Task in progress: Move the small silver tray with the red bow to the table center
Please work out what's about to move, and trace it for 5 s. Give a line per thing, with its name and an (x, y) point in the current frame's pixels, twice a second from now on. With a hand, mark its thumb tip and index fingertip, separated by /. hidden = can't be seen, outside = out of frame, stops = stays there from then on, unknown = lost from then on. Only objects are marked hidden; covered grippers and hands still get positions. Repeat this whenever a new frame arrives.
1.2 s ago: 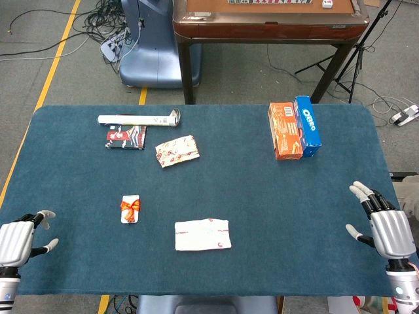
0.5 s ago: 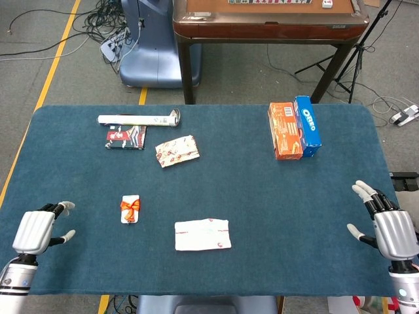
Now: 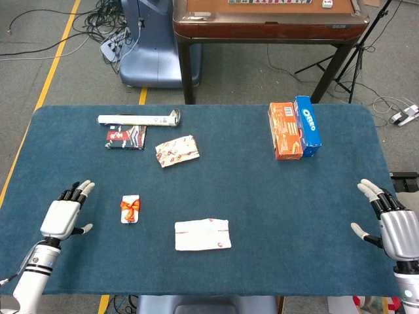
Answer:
small silver tray with red bow: (130, 209) (130, 209) (130, 209) (131, 210) (134, 209) (140, 205) (148, 202) (157, 198) (168, 196) (178, 196) (188, 197)
left robot hand: (92, 225)/(94, 184) (105, 222)/(110, 181) (116, 218)/(122, 179) (124, 216)/(132, 178) (132, 212)/(141, 174) (139, 208)/(148, 167) (148, 203)/(157, 164) (158, 199)/(169, 159) (170, 197)/(181, 158) (180, 197)/(193, 159) (191, 197)/(204, 159)
right robot hand: (352, 224)/(358, 185) (352, 224)/(359, 185) (353, 224)/(359, 185) (354, 224)/(360, 185) (355, 224)/(361, 185) (355, 224)/(362, 185) (359, 224)/(366, 185) (362, 224)/(370, 184) (364, 224)/(373, 184) (367, 224)/(376, 184) (371, 223)/(383, 184)

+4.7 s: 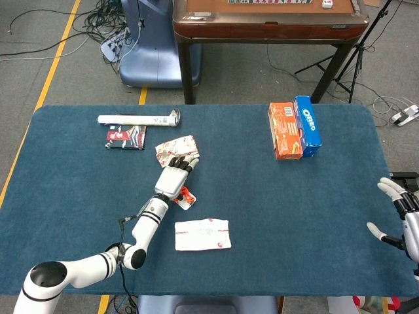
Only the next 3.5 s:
small silver tray with red bow: (182, 197) (192, 197) (179, 198) (171, 200) stops
left robot hand: (185, 198)/(198, 160) (194, 197)/(209, 158) (180, 199)/(192, 161) (171, 201)/(181, 165) (175, 203)/(186, 166) (171, 202)/(181, 162) (133, 208)/(138, 166) (85, 227)/(84, 184)
right robot hand: (368, 224)/(378, 184) (374, 223)/(387, 184) (371, 224)/(383, 184) (370, 223)/(382, 184) (372, 223)/(383, 184) (372, 224)/(383, 185) (373, 224)/(385, 185) (372, 224)/(381, 186)

